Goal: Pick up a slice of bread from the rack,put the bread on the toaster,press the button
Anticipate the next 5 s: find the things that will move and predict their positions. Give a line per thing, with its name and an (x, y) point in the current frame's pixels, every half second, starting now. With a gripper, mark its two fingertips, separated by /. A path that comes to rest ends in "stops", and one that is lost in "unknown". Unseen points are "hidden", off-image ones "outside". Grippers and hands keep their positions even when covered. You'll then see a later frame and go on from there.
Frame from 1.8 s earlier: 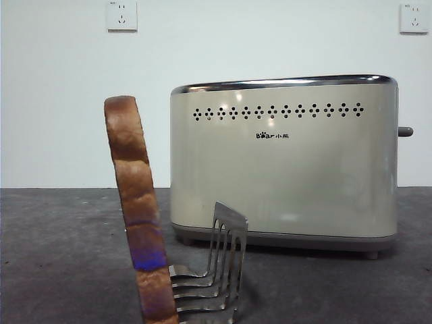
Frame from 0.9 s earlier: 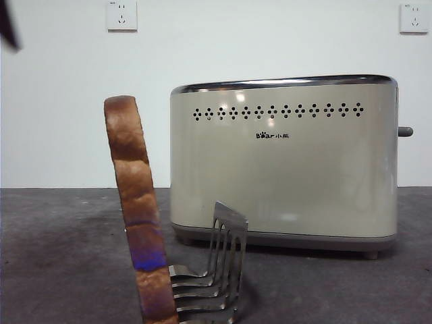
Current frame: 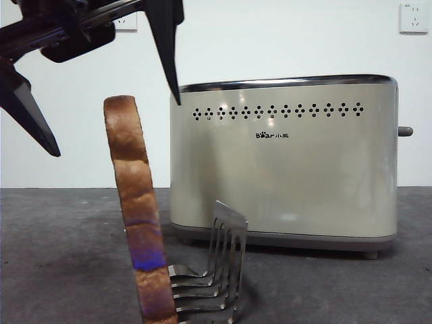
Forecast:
slice of bread: (139, 208) (139, 208) (142, 207) (150, 124) (207, 51) (252, 13) (260, 36) (258, 44) (259, 31) (260, 41) (266, 61)
left gripper: (59, 156)/(180, 105) (115, 131)/(144, 127) (122, 126)/(144, 122) (125, 46)/(148, 42) outside outside outside (218, 11)/(222, 9) outside outside (245, 27)/(249, 24)

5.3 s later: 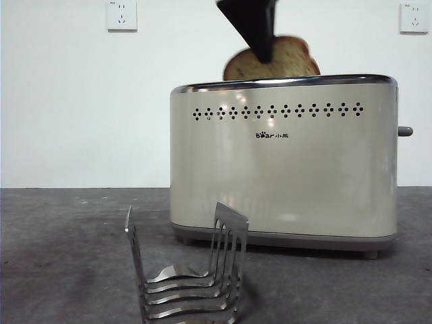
slice of bread: (275, 88) (285, 84) (285, 84) (285, 84) (285, 90) (282, 126) hidden hidden (280, 95) stops
gray toaster lever: (405, 132) (405, 134) (405, 134) (405, 135) (405, 144) (404, 176) (404, 184) (404, 170) (405, 139) (405, 134) (405, 134)
left gripper: (267, 63)/(271, 61) (273, 40)/(278, 23) outside outside outside outside outside outside outside outside outside
right gripper: outside outside outside (401, 106)/(399, 104) (400, 137)/(398, 134) (398, 168)/(396, 165) (395, 175)/(393, 171) (395, 174)/(393, 171) outside outside outside

